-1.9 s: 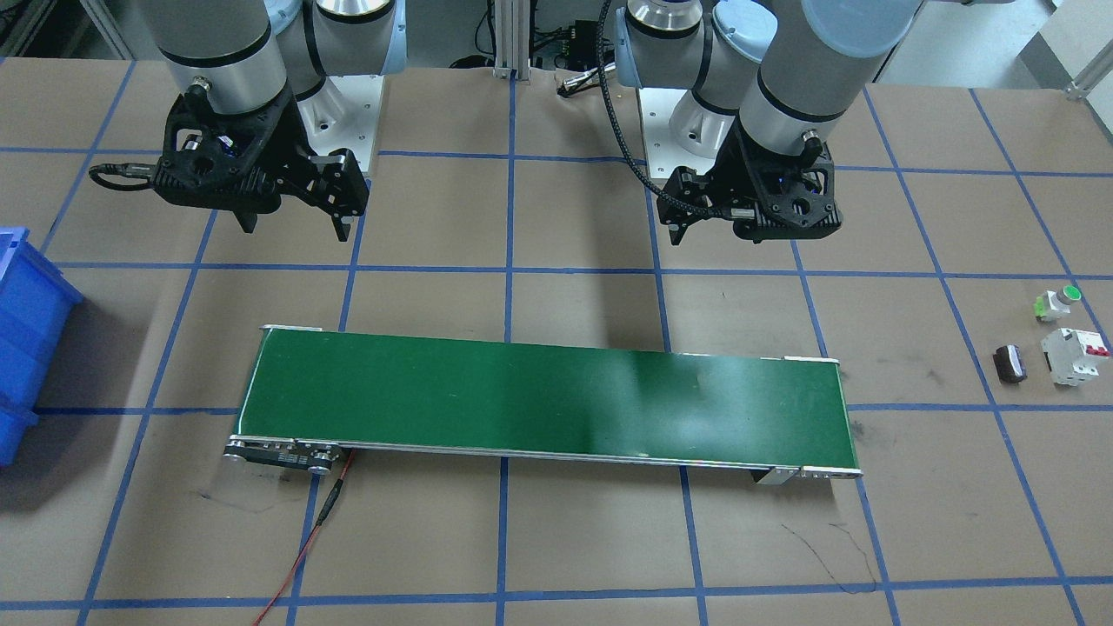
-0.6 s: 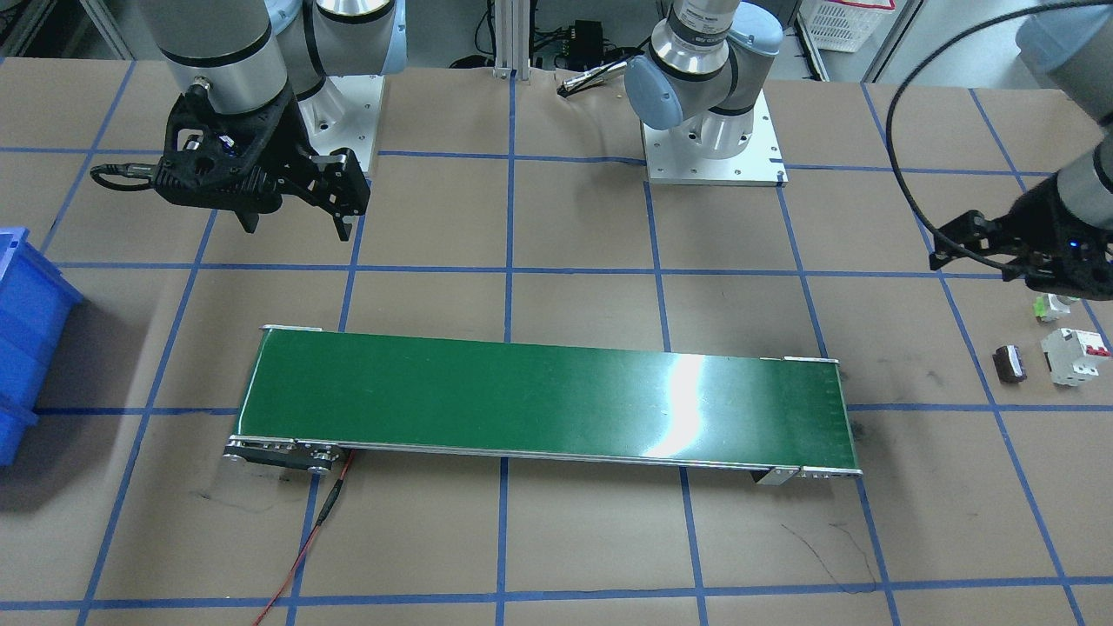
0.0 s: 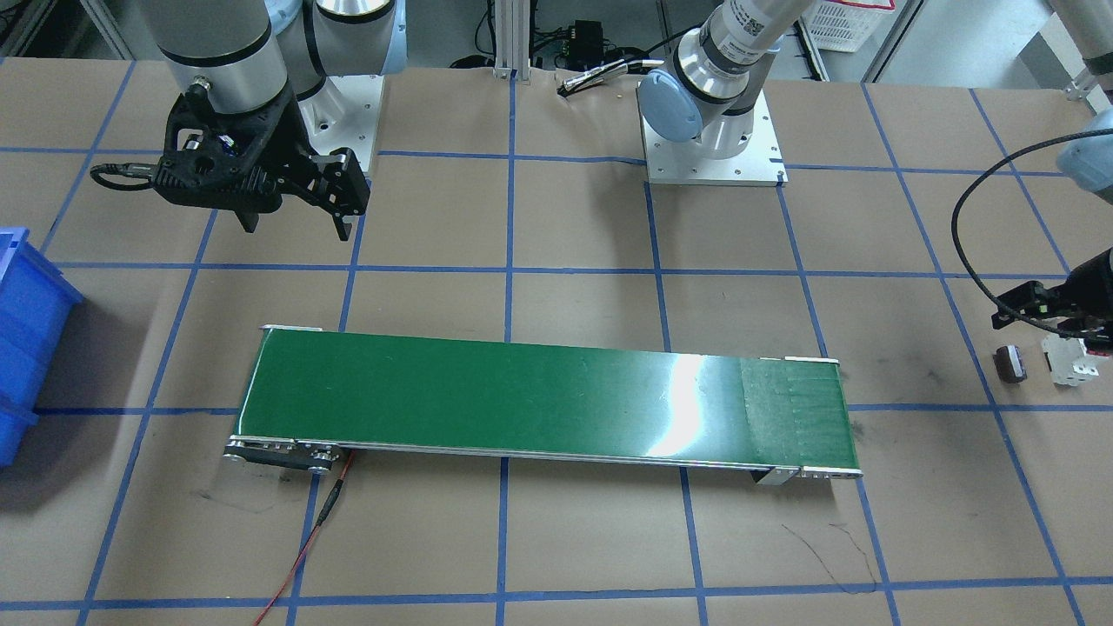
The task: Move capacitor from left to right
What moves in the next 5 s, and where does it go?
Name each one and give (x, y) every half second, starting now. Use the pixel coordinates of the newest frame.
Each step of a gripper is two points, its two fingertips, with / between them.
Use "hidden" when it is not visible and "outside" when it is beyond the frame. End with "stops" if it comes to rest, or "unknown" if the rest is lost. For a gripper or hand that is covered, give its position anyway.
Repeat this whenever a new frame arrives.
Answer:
small black capacitor: (1009, 363) (1009, 363) (1009, 363) (1010, 363) (1017, 359) (1023, 355) (1013, 354) (949, 365) (851, 392) (830, 400) (804, 401)
robot's left gripper: (1055, 332)/(994, 324) (1047, 347)/(990, 341) (1034, 355)/(985, 349) (1034, 360)/(992, 354) (1028, 361)/(995, 356) (1024, 357)/(1003, 353) (1028, 344)/(1005, 341) (951, 352)/(926, 350) (853, 379)/(831, 377) (834, 393)/(813, 391) (829, 395)/(806, 394)

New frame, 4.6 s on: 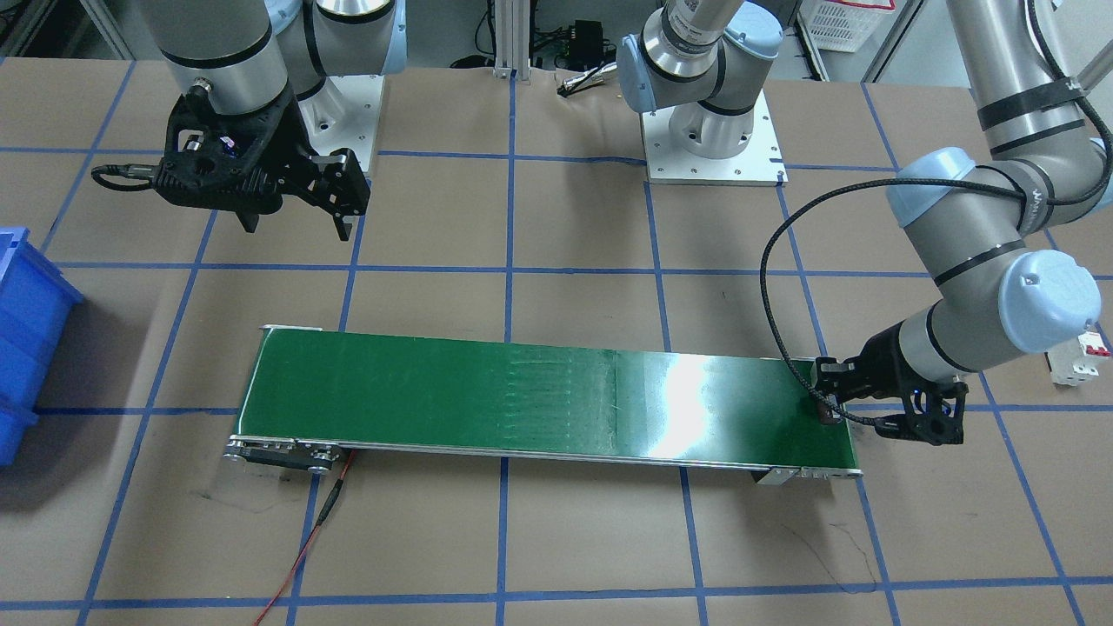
small black capacitor: (826, 402) (799, 401) (771, 400) (743, 399) (713, 398) (684, 396) (652, 395) (621, 394) (587, 391) (556, 389) (525, 387)
robot's left gripper: (832, 395)/(811, 392) (833, 393)/(801, 392) (846, 348)/(785, 353) (872, 292)/(802, 298) (862, 262)/(789, 267) (861, 266)/(788, 271) stops
robot's right gripper: (343, 235)/(258, 227) (342, 236)/(256, 228) (345, 245)/(259, 238) (366, 313)/(285, 310) (358, 347)/(285, 349) (359, 357)/(290, 362) (360, 359)/(291, 364) (360, 359)/(292, 364) (362, 359)/(294, 363) (366, 358)/(298, 362) (370, 359)/(303, 363)

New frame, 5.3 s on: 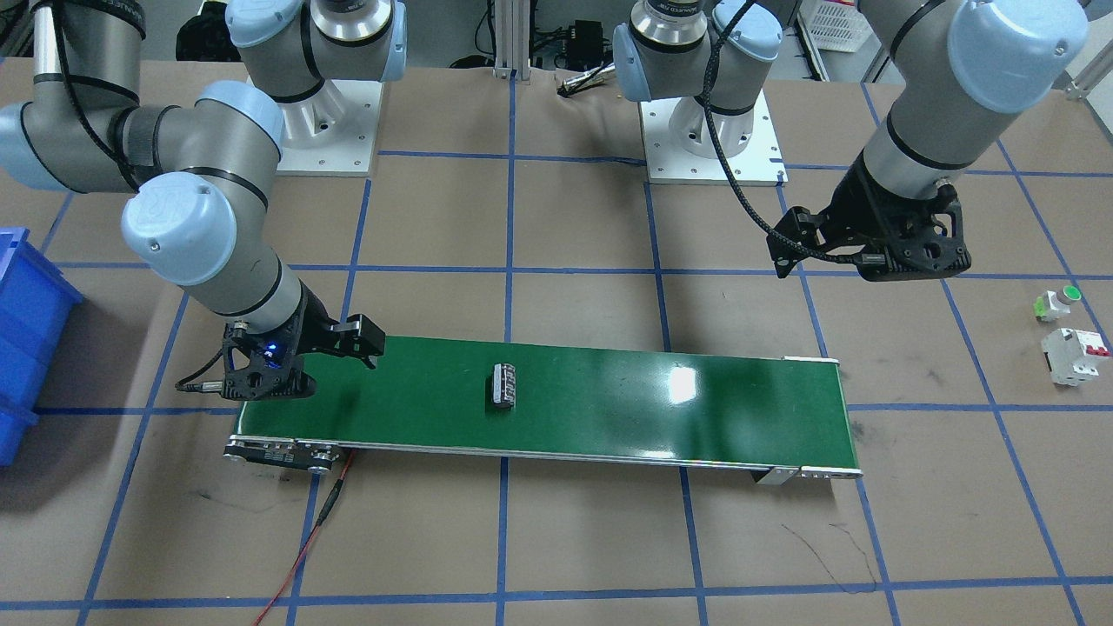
small black capacitor: (503, 386) (468, 383) (434, 380) (401, 379) (369, 378) (346, 377) hidden hidden hidden hidden hidden
robot's right gripper: (371, 360)/(304, 364) (371, 362)/(306, 365) (378, 364)/(316, 365) (393, 364)/(332, 363) (388, 371)/(333, 368) (343, 375)/(317, 374) (208, 379)/(179, 380) outside outside outside outside

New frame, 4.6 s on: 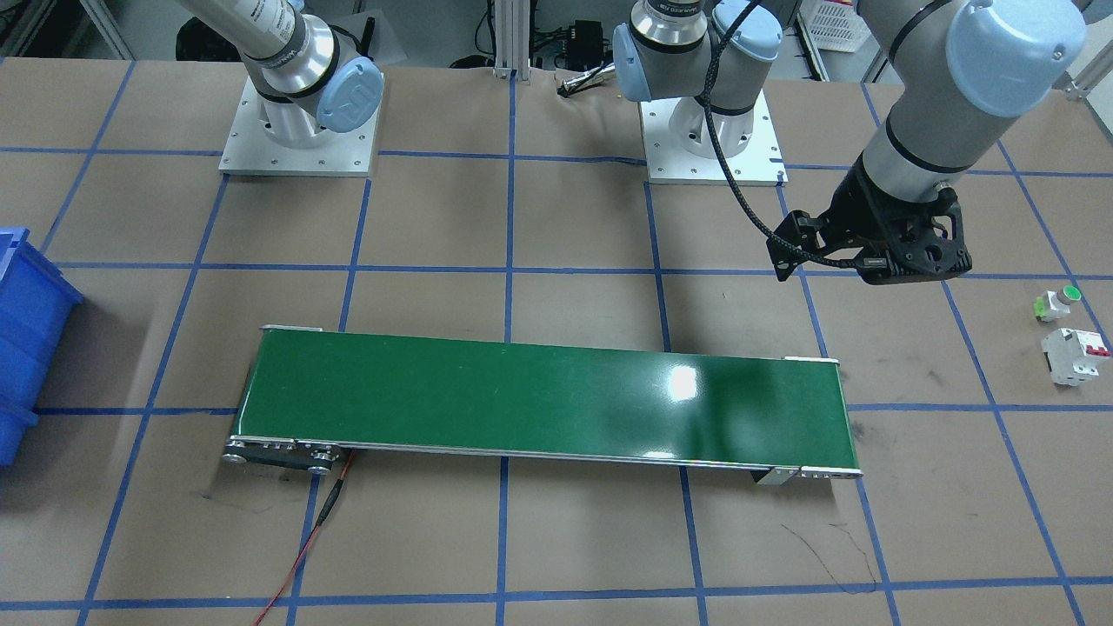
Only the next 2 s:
robot's right gripper: outside outside (61, 264)/outside (265, 229)/(171, 232) (333, 223)/(242, 226)

